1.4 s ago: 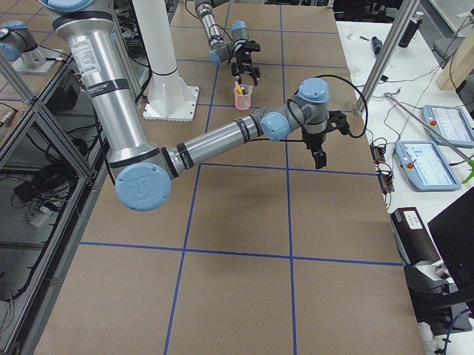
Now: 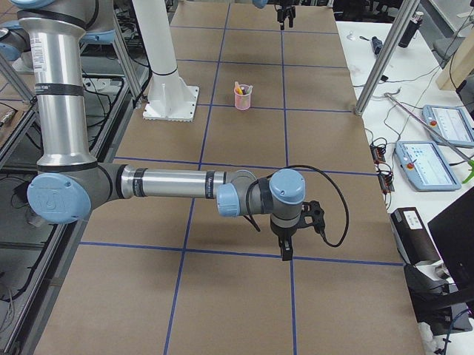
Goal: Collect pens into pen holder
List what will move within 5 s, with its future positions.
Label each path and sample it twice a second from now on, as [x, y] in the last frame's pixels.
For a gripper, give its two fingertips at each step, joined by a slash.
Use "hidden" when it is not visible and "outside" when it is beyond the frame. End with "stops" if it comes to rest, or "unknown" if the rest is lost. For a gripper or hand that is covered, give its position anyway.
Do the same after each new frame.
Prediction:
robot's left gripper: [292, 28]/[283, 31] [293, 4]/[285, 8] outside outside outside outside outside stops
robot's right gripper: [280, 230]/[284, 256] [268, 236]/[268, 263] [264, 240]/[264, 267] stops

